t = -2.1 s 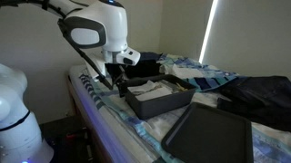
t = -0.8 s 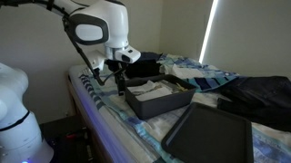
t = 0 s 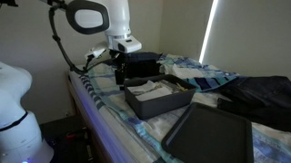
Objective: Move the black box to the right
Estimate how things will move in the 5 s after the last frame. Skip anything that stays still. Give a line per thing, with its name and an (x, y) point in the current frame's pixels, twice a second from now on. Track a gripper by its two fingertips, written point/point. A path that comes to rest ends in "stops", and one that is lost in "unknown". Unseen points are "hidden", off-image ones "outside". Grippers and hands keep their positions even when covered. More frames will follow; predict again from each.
gripper: (124, 89)/(126, 78) (123, 89)/(126, 78) (118, 89)/(128, 80) (116, 94)/(129, 86) (118, 99)/(130, 93) (126, 97)/(130, 94) (128, 96)/(130, 95) (130, 97)/(133, 96) (137, 94)/(140, 92) (139, 92)/(141, 91) (136, 94)/(142, 90)

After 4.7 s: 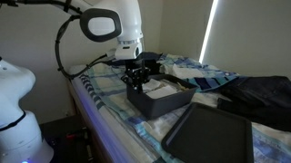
black plastic box with papers: (161, 95) (161, 96) (161, 97) (161, 97) (161, 97) (161, 97) (161, 96) (161, 95) (163, 95) (169, 96) (180, 96)
gripper: (139, 92)/(141, 91) (133, 94)/(143, 89) (128, 97)/(143, 90) (128, 103)/(140, 98) (132, 104)/(135, 102) (134, 103)/(135, 102) (135, 100)/(136, 99) (137, 97)/(138, 96) (138, 96)/(139, 95) (143, 97)/(144, 97) (150, 96)/(151, 96)

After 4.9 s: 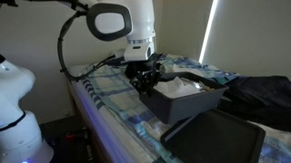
black plastic box with papers: (180, 96) (182, 97) (186, 101) (192, 110) (196, 118) (198, 123) (199, 125) (207, 129) (218, 136) (219, 138) (219, 140)
gripper: (149, 96)/(150, 96) (154, 96)/(155, 95) (160, 103)/(161, 102) (169, 113)/(170, 112) (174, 125)/(175, 124) (173, 126)/(174, 125) (173, 131)/(174, 130) (181, 133)/(183, 132) (188, 143)/(189, 142) (191, 147)/(192, 145) (194, 149)/(194, 147)

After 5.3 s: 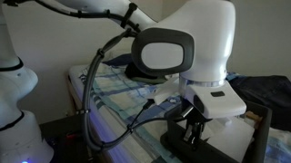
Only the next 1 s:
gripper: (193, 150)/(195, 146) (199, 152)/(206, 135) (201, 142)/(212, 118)

